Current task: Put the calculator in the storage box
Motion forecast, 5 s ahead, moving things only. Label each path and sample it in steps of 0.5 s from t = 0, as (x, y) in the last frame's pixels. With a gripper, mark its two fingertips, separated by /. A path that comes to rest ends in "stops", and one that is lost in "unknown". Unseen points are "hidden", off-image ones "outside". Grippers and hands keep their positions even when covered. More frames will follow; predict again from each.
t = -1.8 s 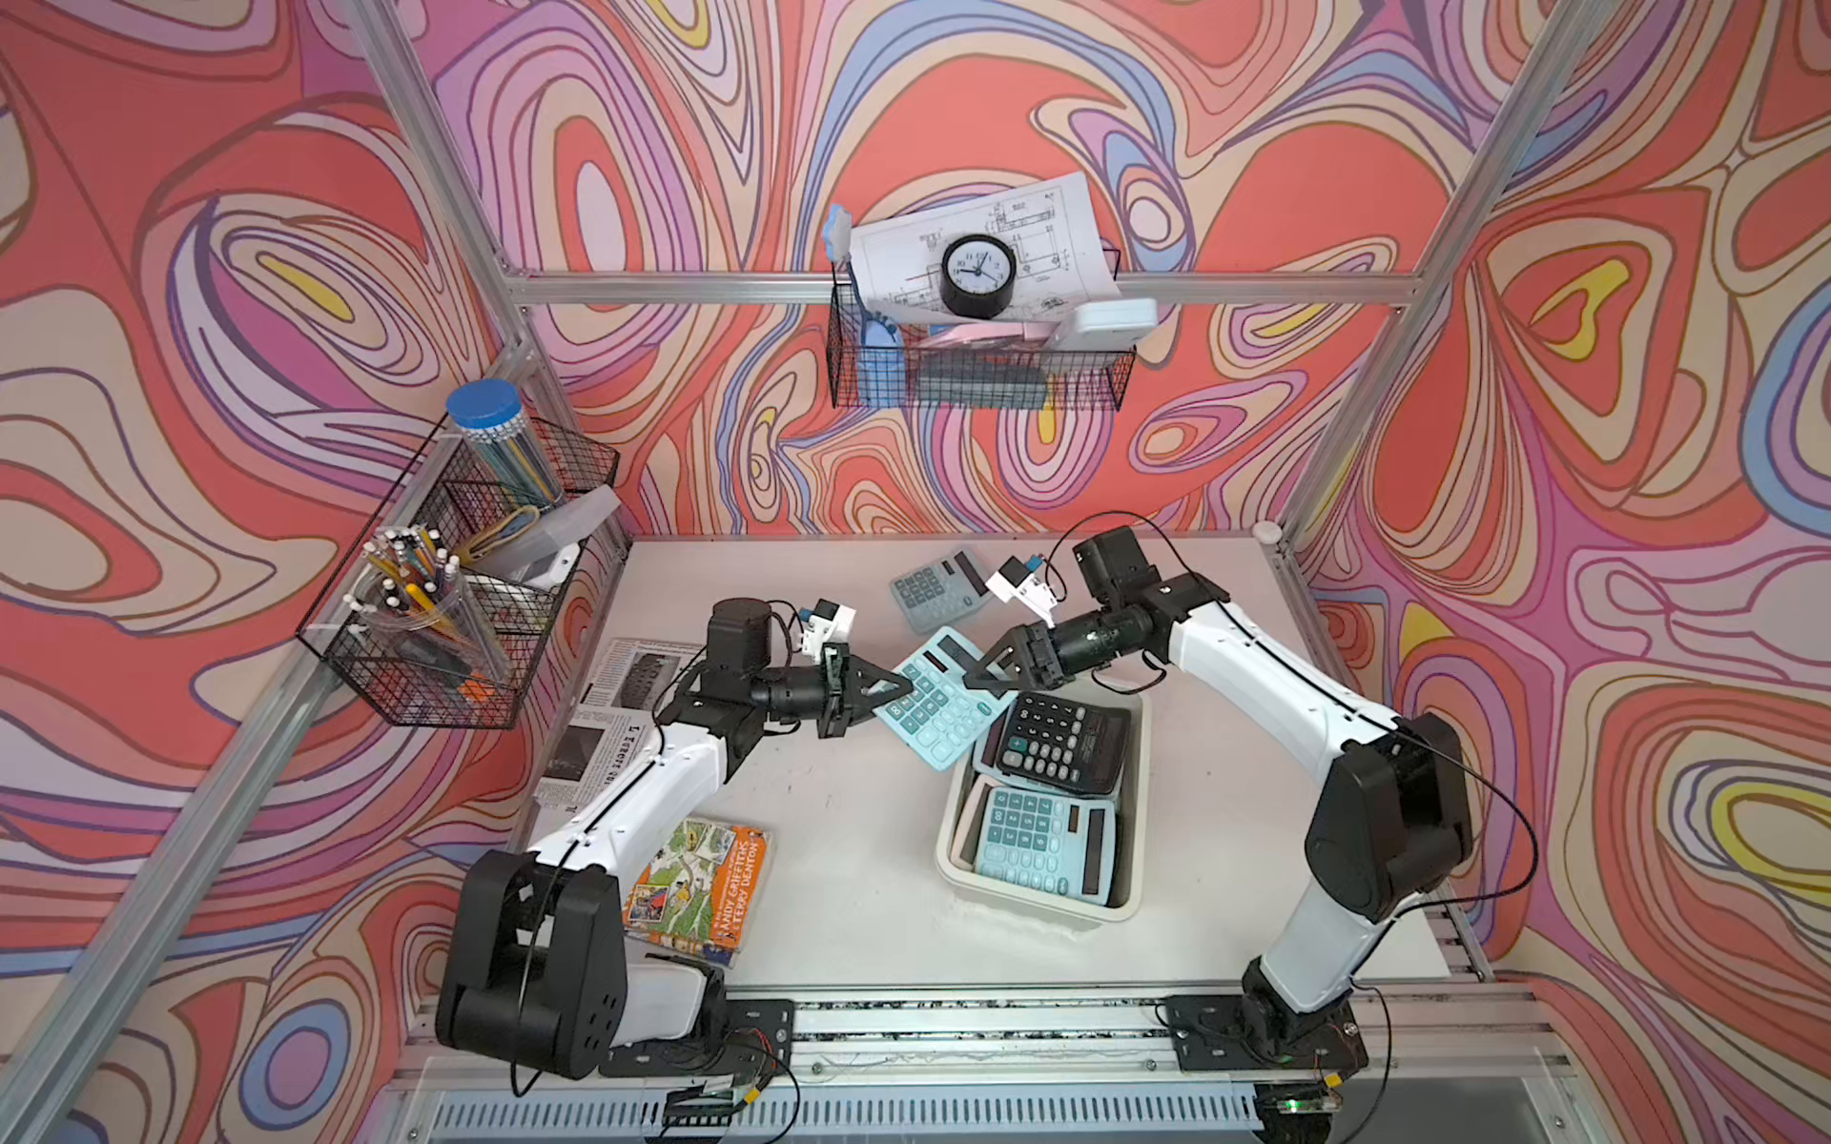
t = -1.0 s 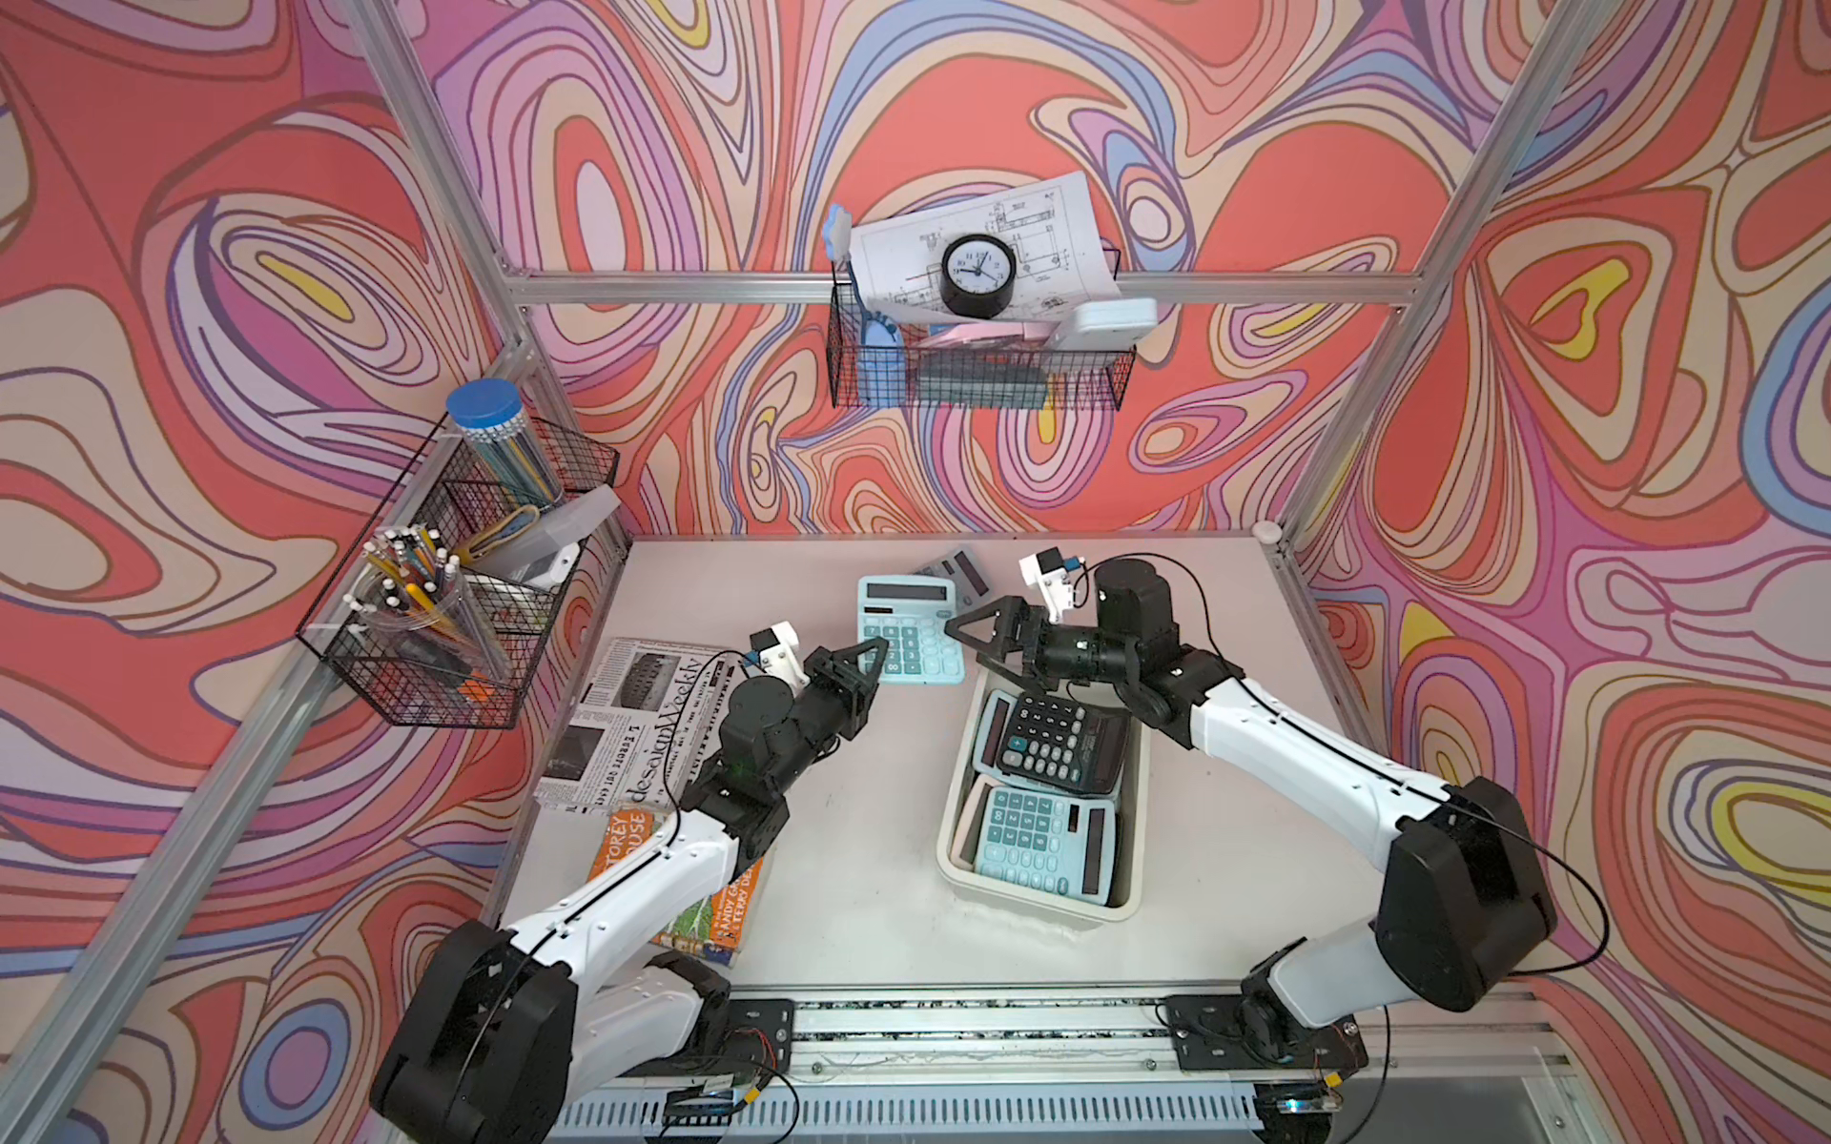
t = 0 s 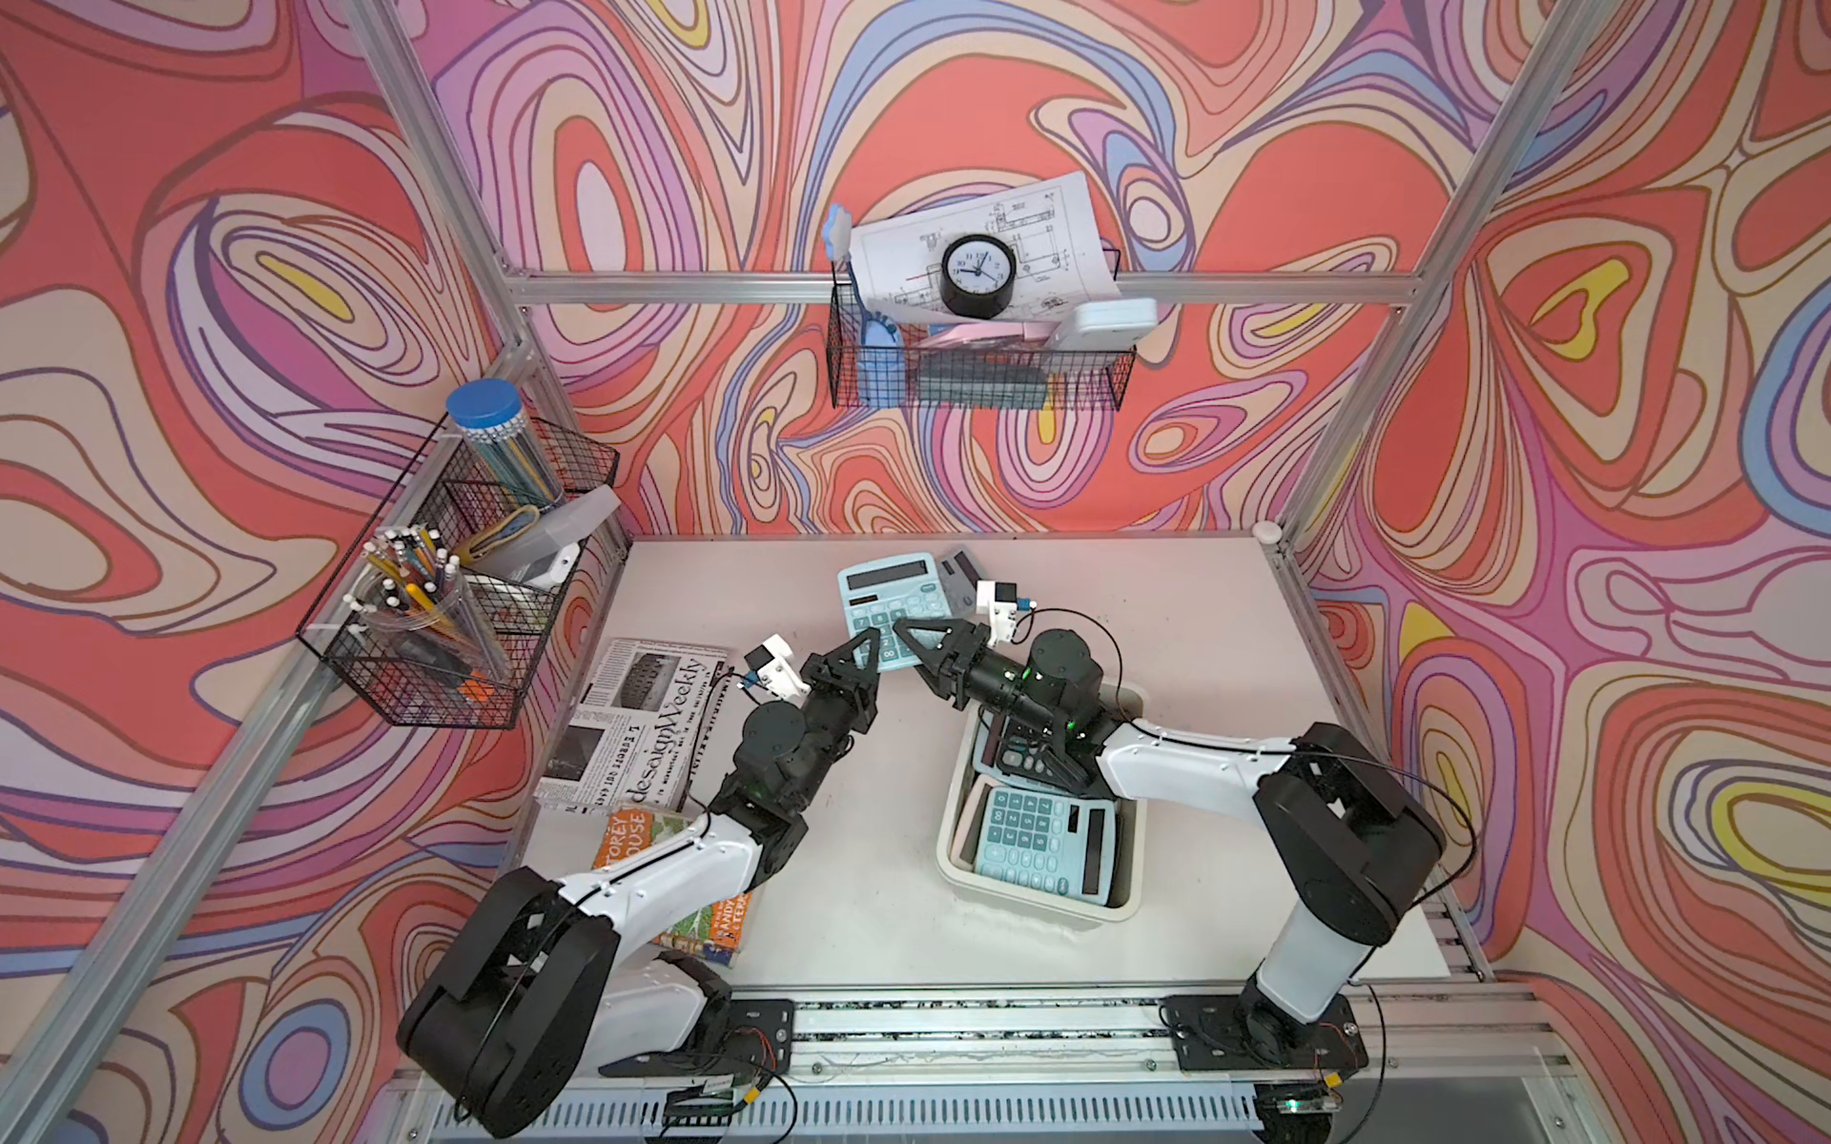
light blue calculator: (896, 612) (912, 616) (929, 620) (944, 659) (949, 685) (957, 707) (977, 708) (997, 709) (1015, 716) (1033, 724) (1050, 732)
robot's left gripper: (879, 634)/(878, 631) (882, 650)/(876, 620) (861, 671)/(880, 621) (872, 668)/(907, 646) (899, 679)/(904, 676) (911, 690)/(920, 684) (923, 686)/(924, 685) (948, 684)/(950, 683) (1011, 692)/(1013, 691) (1018, 690)/(1020, 689) (992, 687)/(1030, 676)
robot's right gripper: (896, 625)/(898, 639) (897, 634)/(898, 641) (933, 634)/(937, 640) (972, 693)/(977, 697) (973, 719)/(976, 723) (975, 721)/(977, 726) (978, 716)/(988, 731) (1034, 678)/(1090, 692) (1121, 651)/(1189, 675) (1114, 663)/(1181, 688) (1108, 672)/(1173, 696)

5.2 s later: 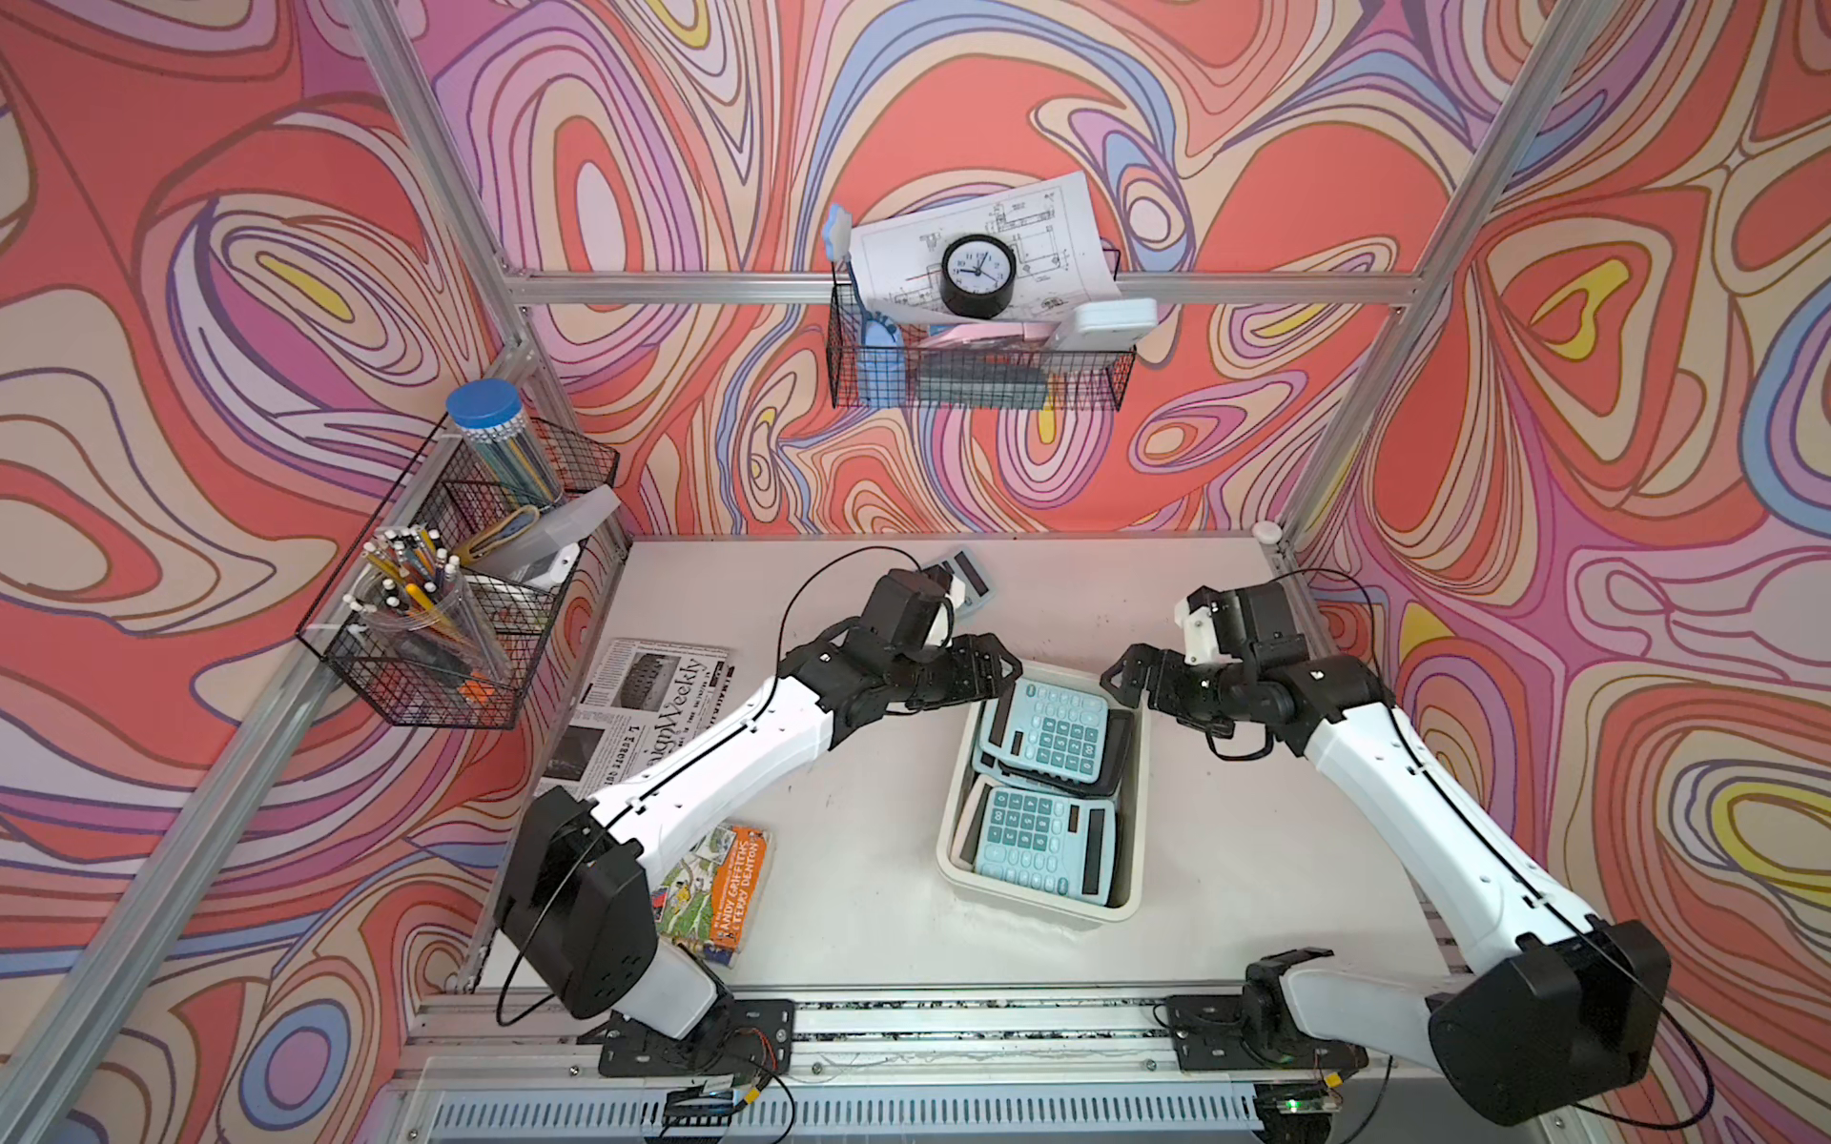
light blue calculator: (1050, 732) (1038, 729) (1012, 723) (998, 721) (994, 717) (984, 709) stops
light blue calculator: (941, 592) (941, 592) (941, 592) (941, 592) (941, 592) (941, 592) (941, 592) (941, 592) (954, 592) (973, 594) (982, 593)
white storage box: (1044, 792) (1041, 788) (1032, 780) (1024, 778) (1019, 772) (1007, 761) stops
robot's left gripper: (976, 679)/(1021, 669) (848, 694)/(895, 672) (838, 762)/(881, 733) (895, 771)/(927, 739) (927, 751)/(952, 713) (911, 723)/(929, 682) (841, 638)/(880, 597) (864, 579)/(906, 550) (897, 585)/(928, 554) (943, 611)/(973, 583) (909, 597)/(945, 572)
robot's right gripper: (1106, 681)/(1171, 704) (1081, 718)/(1135, 741) (1048, 693)/(1090, 724) (1055, 691)/(1099, 720) (1046, 716)/(1079, 743) (1037, 697)/(1075, 726) (1054, 618)/(1105, 642) (1021, 591)/(1060, 618) (1005, 598)/(1033, 632) (1001, 584)/(1020, 620) (1021, 583)/(1037, 619)

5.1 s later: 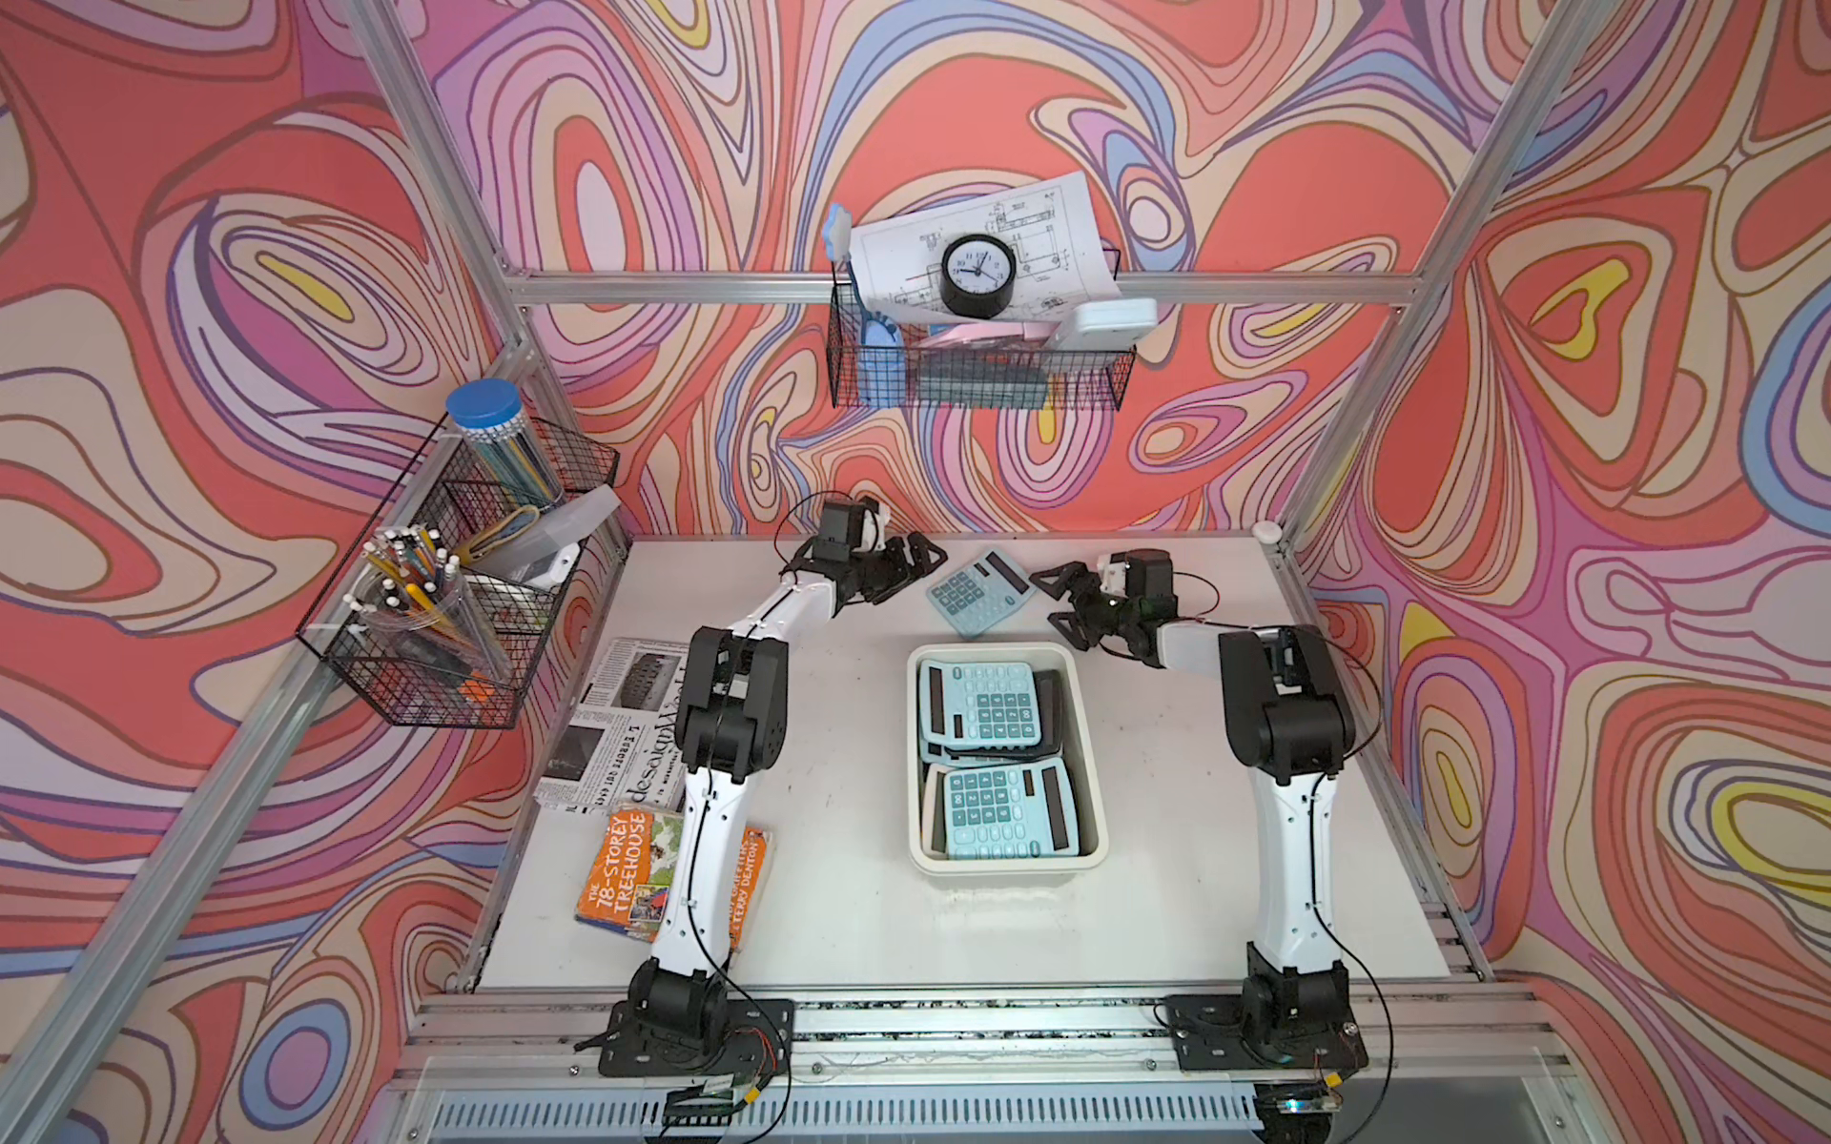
light blue calculator: (981, 592) (1001, 595) (998, 595) (1033, 596) (1062, 592) (1078, 587) (1020, 634) (979, 669) (964, 657) (953, 635) (940, 617)
robot's left gripper: (913, 579)/(949, 557) (958, 591)/(985, 571) (969, 611)/(989, 595) (937, 562)/(961, 544) (919, 585)/(948, 567) (892, 603)/(930, 587) (916, 639)/(945, 619) (942, 667)/(952, 651) (950, 658)/(952, 654) (929, 633)/(930, 628) (919, 629)/(920, 624)
robot's right gripper: (1033, 580)/(1050, 618) (1019, 570)/(1031, 603) (1022, 597)/(1024, 603) (1059, 607)/(1060, 613) (1111, 593)/(1113, 599) (1123, 579)/(1125, 584) (1052, 625)/(1054, 628) (1005, 653)/(1007, 654) (995, 646)/(1002, 654) (999, 626)/(1019, 654) (973, 616)/(988, 656)

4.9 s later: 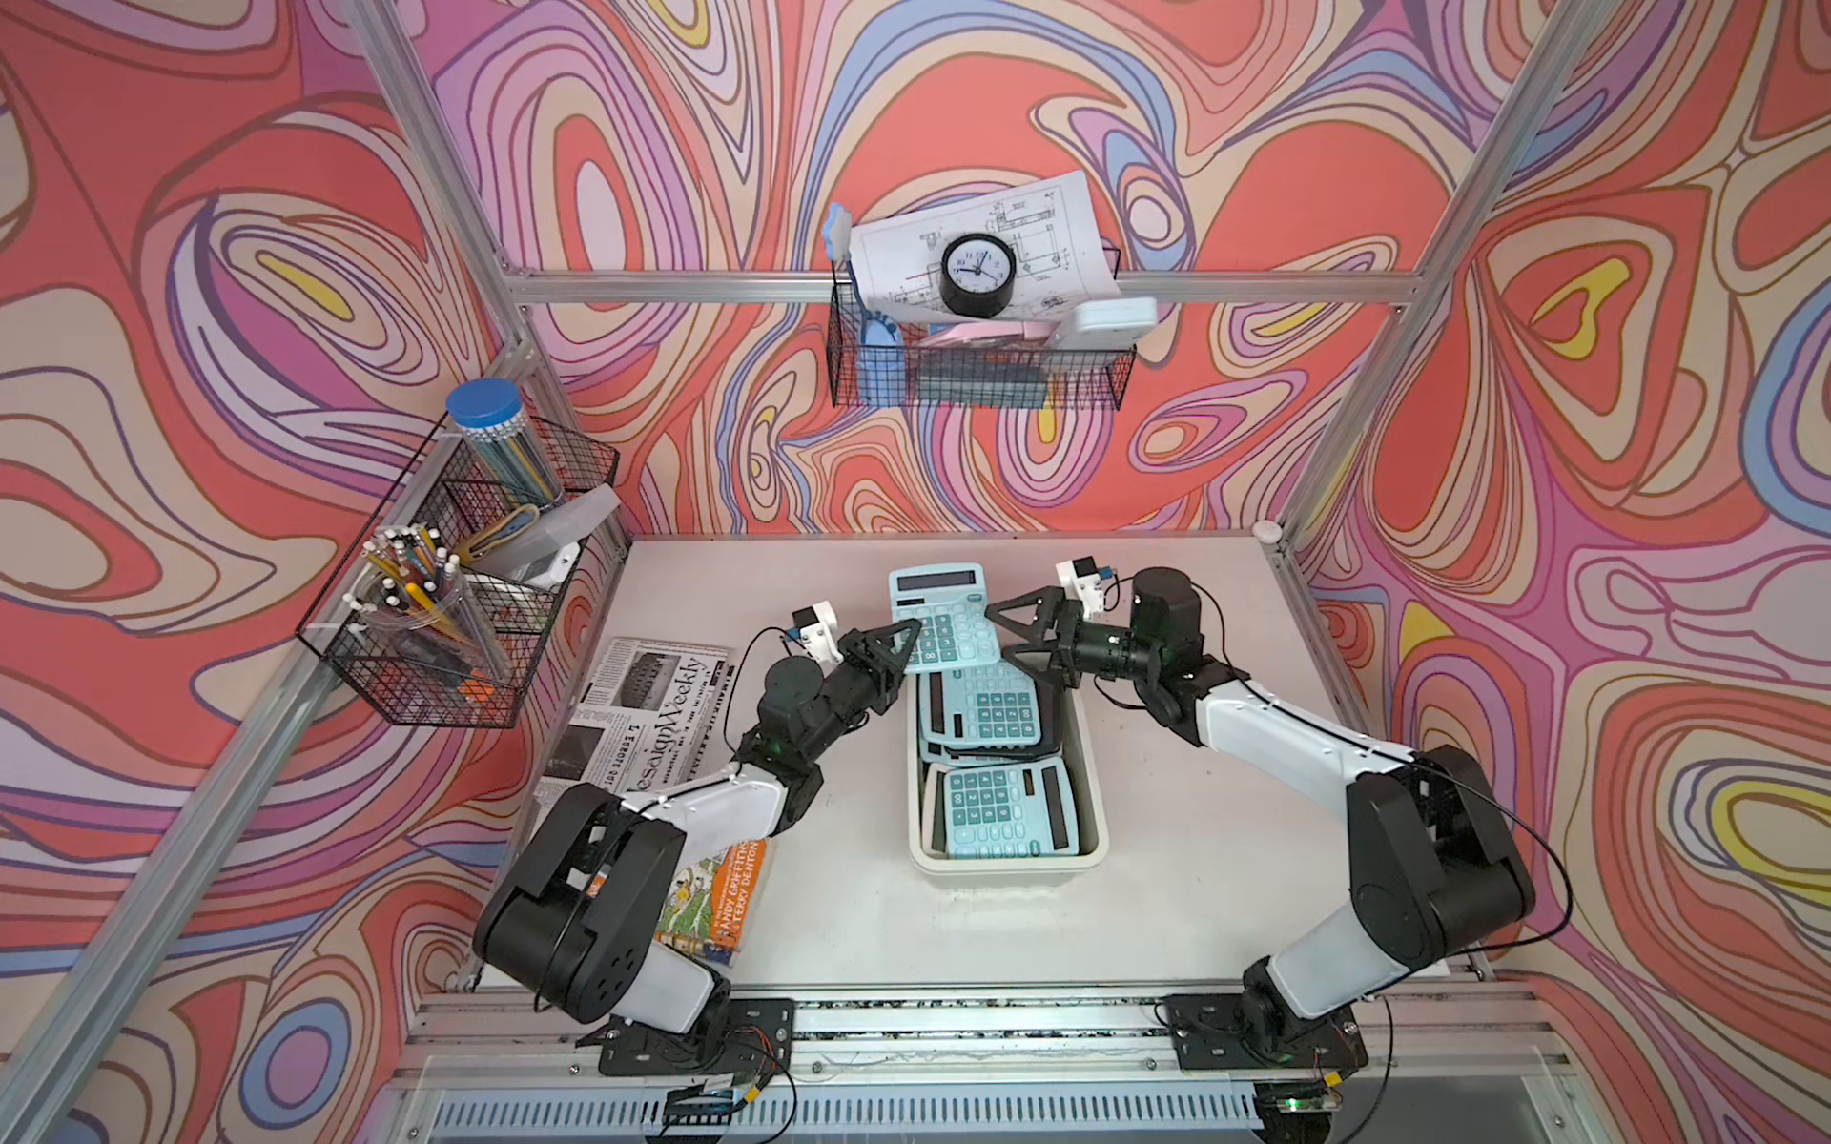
light blue calculator: (944, 618) (927, 615) (927, 610) (934, 609) (975, 597) (970, 672) (961, 698) (956, 704) (946, 725) (957, 766) (976, 775)
robot's left gripper: (919, 629)/(920, 624) (909, 631)/(909, 626) (907, 627)/(907, 622) (902, 653)/(902, 608) (848, 635)/(885, 592) (884, 705)/(918, 686) (904, 712)/(916, 703) (909, 691)/(910, 690) (887, 718)/(889, 717) (910, 762)/(912, 761) (940, 767)/(941, 766)
robot's right gripper: (987, 614)/(1001, 653) (949, 623)/(962, 649) (929, 637)/(935, 648) (934, 637)/(938, 643) (999, 613)/(1003, 618) (999, 688)/(1001, 692) (997, 712)/(998, 716) (994, 721)/(996, 725) (1026, 689)/(1065, 710) (1065, 655)/(1118, 674) (1065, 664)/(1116, 686)

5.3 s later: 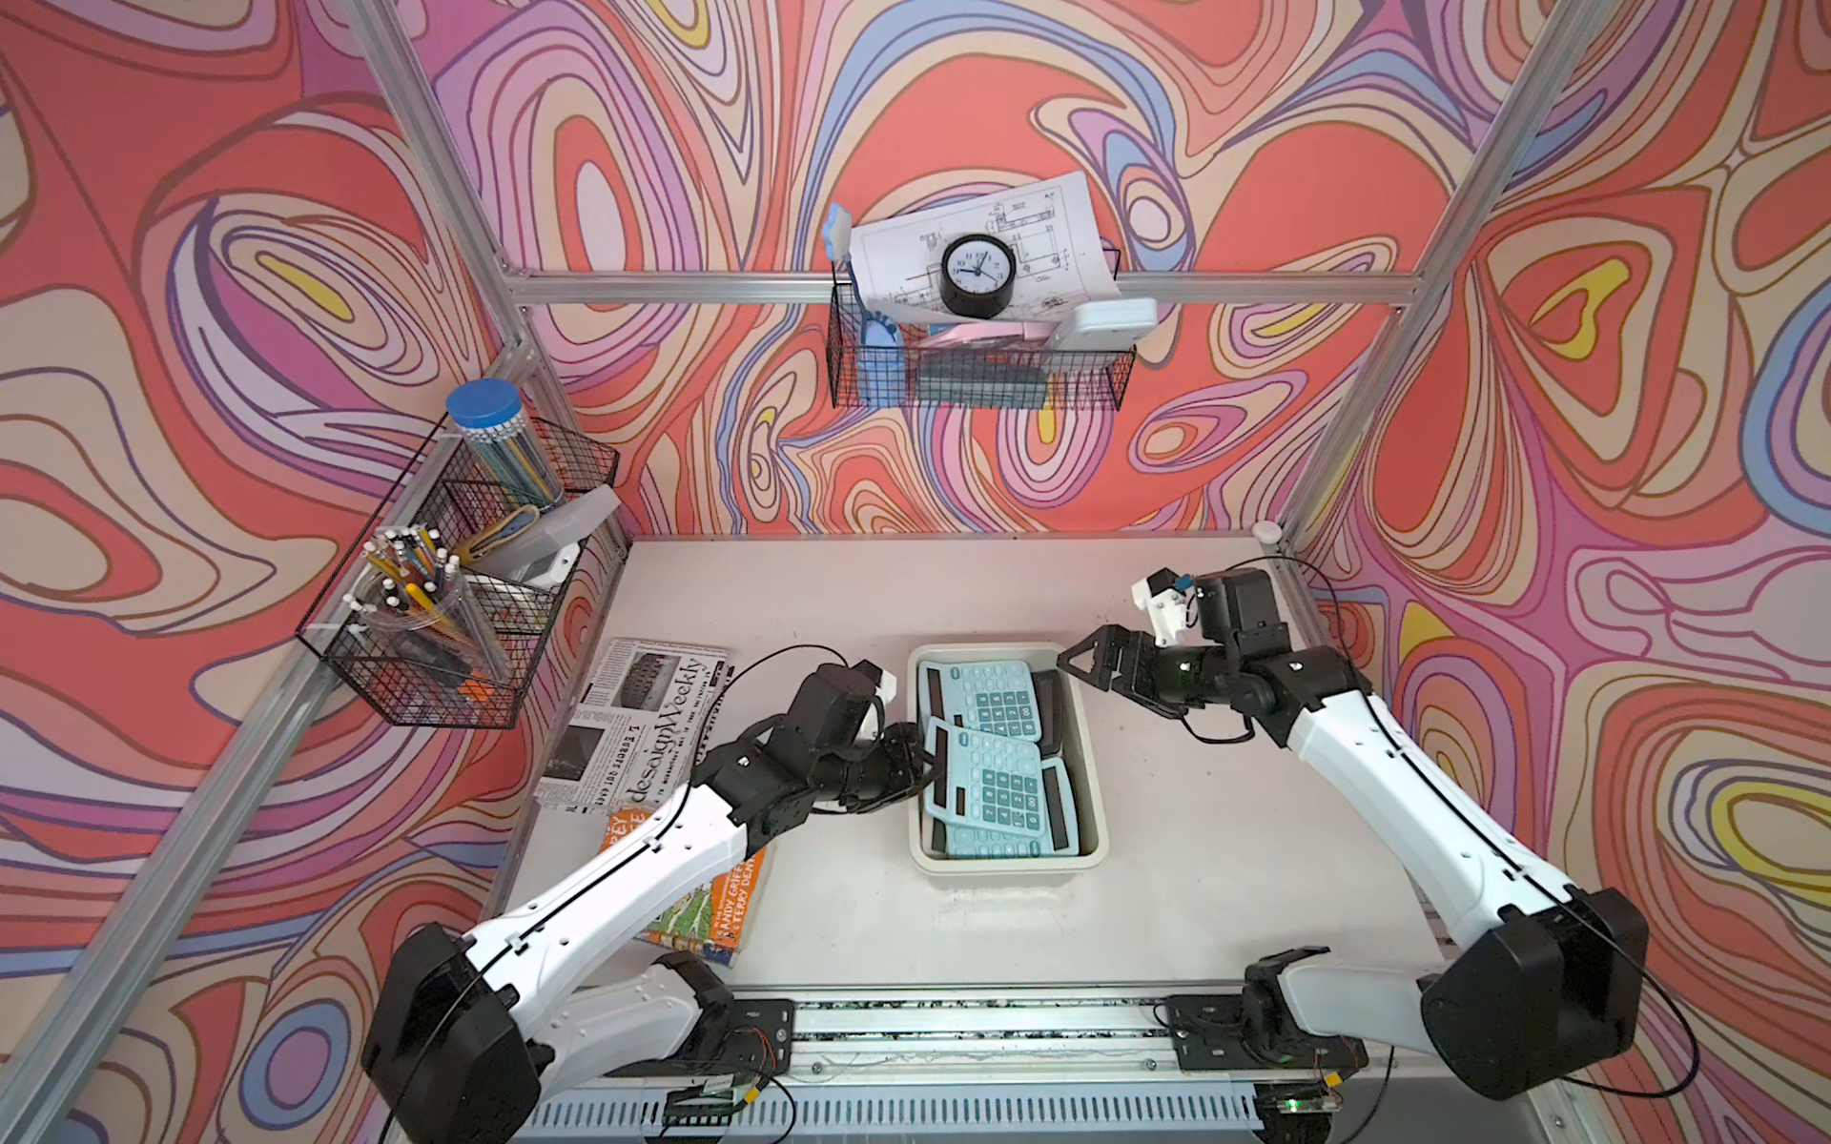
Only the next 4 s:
robot's left gripper: (940, 768)/(942, 767) (926, 778)/(948, 768) (940, 786)/(966, 780) (884, 748)/(943, 743) (782, 734)/(868, 731) (756, 702)/(834, 697) (693, 721)/(767, 707) (688, 737)/(758, 723) (716, 705)/(783, 707)
robot's right gripper: (1062, 661)/(1112, 684) (1059, 658)/(1106, 683) (1058, 657)/(1105, 682) (1068, 657)/(1117, 678) (1128, 665)/(1190, 661) (1174, 670)/(1254, 674) (1206, 696)/(1286, 714) (1187, 687)/(1261, 705) (1161, 661)/(1233, 671)

